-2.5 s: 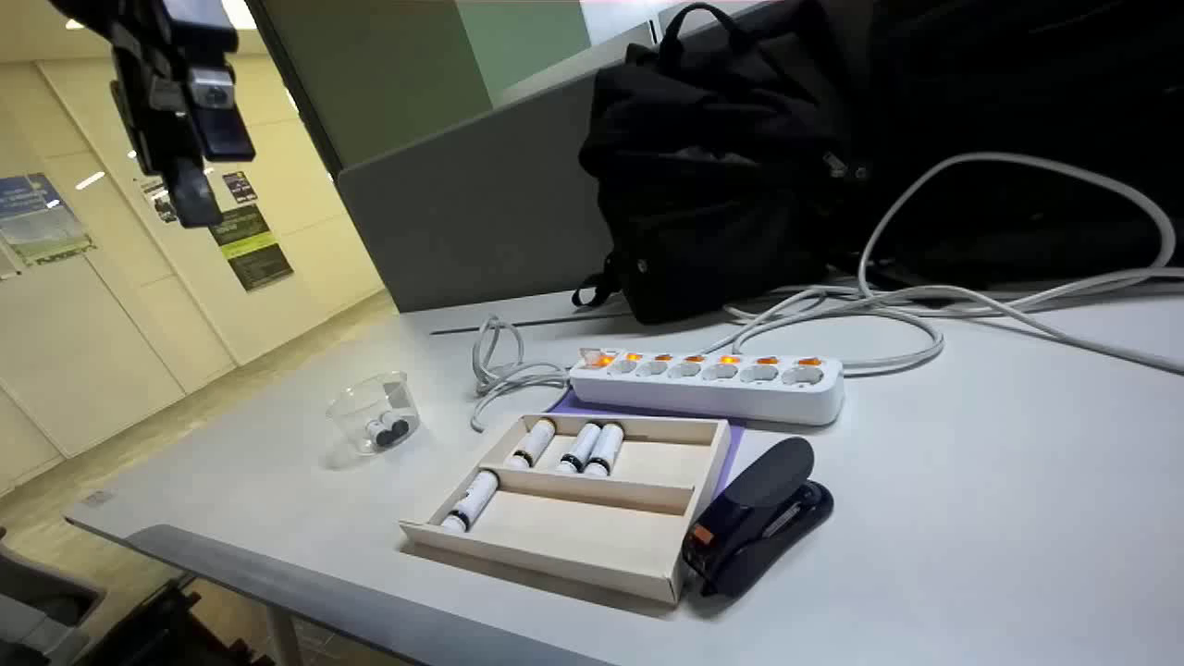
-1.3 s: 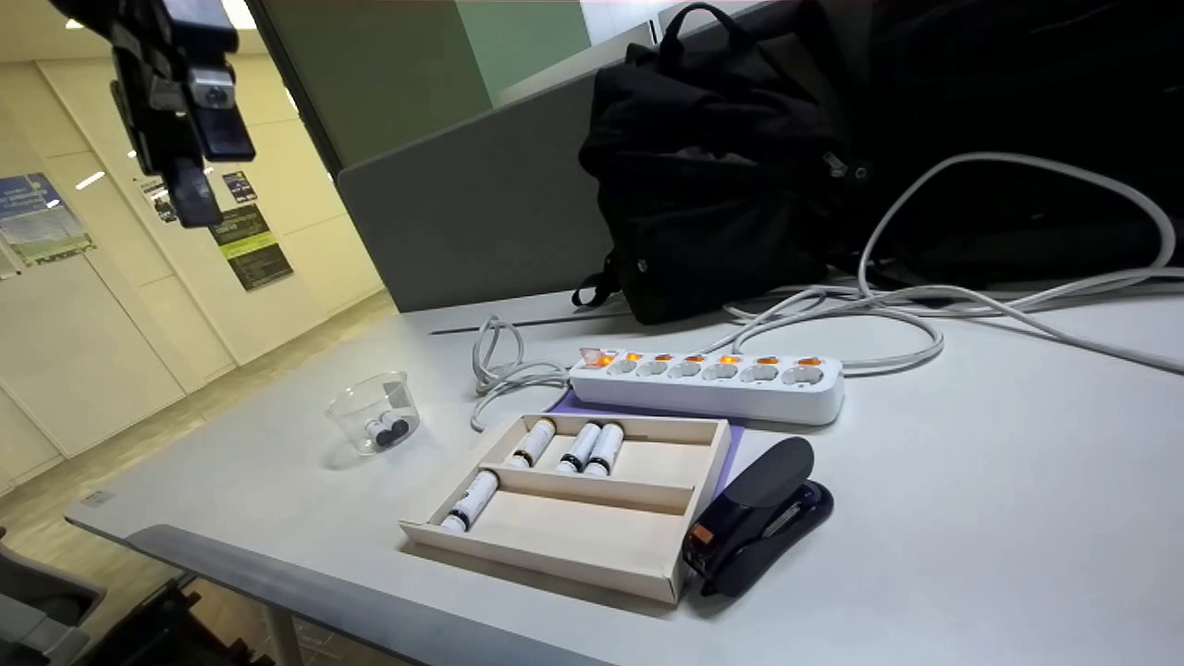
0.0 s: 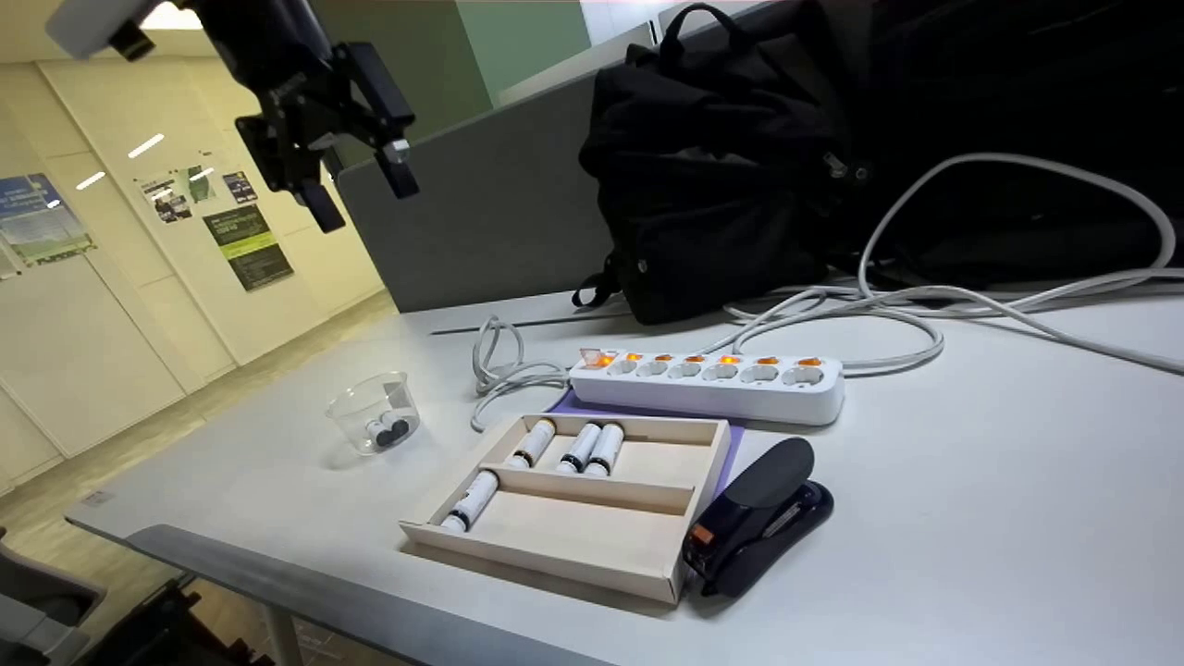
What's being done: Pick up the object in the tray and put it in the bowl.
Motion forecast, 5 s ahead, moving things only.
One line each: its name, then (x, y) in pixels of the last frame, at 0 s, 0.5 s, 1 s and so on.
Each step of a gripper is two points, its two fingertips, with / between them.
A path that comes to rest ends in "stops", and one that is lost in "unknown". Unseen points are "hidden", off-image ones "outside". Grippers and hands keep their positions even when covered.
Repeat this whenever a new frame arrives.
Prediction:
white glue stick: (531, 446) (531, 446) (531, 446) (531, 446) (531, 446) (531, 446) (530, 448) (528, 451) (523, 457) (518, 463) (512, 469)
wooden tray: (577, 499) (577, 499) (577, 499) (577, 499) (577, 499) (577, 499) (577, 499) (576, 501) (570, 507) (565, 513) (561, 518)
white glue stick: (470, 503) (470, 503) (470, 503) (470, 503) (470, 503) (470, 503) (470, 503) (469, 505) (462, 515) (455, 524) (450, 531)
white glue stick: (579, 450) (579, 450) (579, 450) (579, 450) (579, 450) (579, 450) (579, 450) (578, 451) (571, 457) (565, 463) (561, 468)
gripper: (409, 195)/(340, 226) (478, 278)/(405, 292) (482, 277)/(410, 290) (481, 277)/(409, 290) (507, 305)/(436, 316) (540, 367)/(472, 373) (547, 408)/(481, 409) (534, 427)/(499, 425) (523, 440)/(511, 438) (534, 461)/(484, 452) (534, 478)/(474, 464)

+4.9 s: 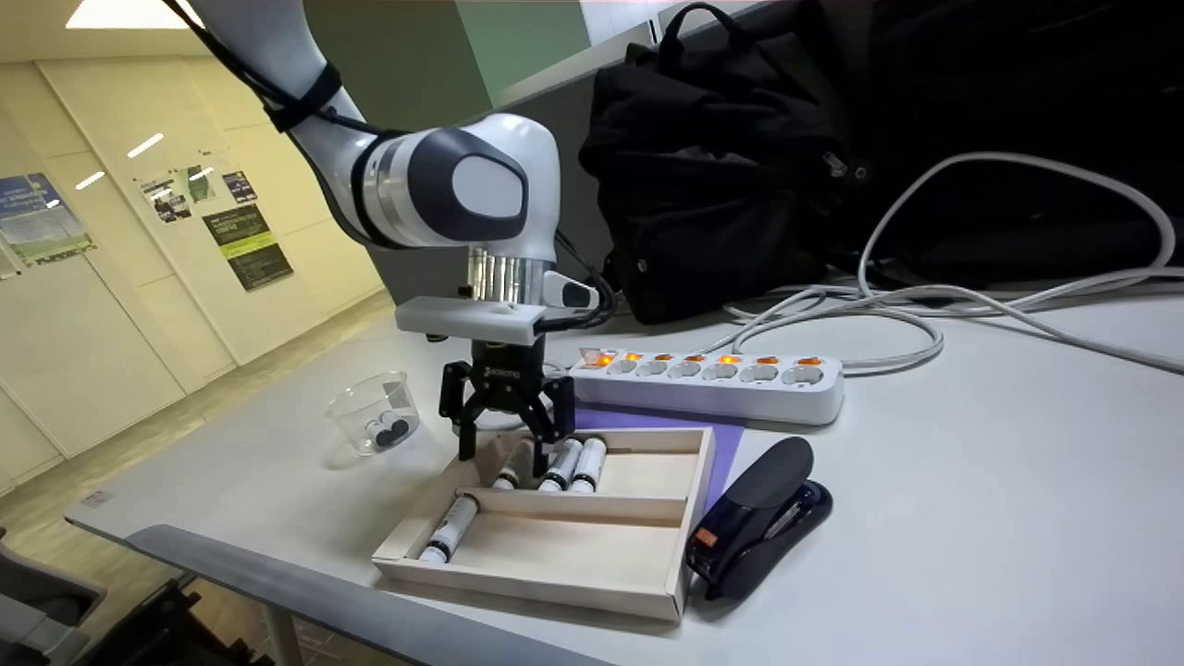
white glue stick: (514, 468) (507, 470) (508, 468) (509, 450) (451, 365) (392, 322) (348, 337) (338, 364) (342, 392) (349, 416) (361, 420)
gripper: (539, 475)/(471, 460) (516, 478)/(481, 470) (521, 487)/(493, 480) (523, 465)/(503, 461) (484, 359)/(464, 356) (394, 327)/(375, 320) (341, 351)/(323, 340) (334, 374)/(318, 361) (331, 384)/(317, 371) (339, 388)/(310, 359) (380, 355)/(330, 314)

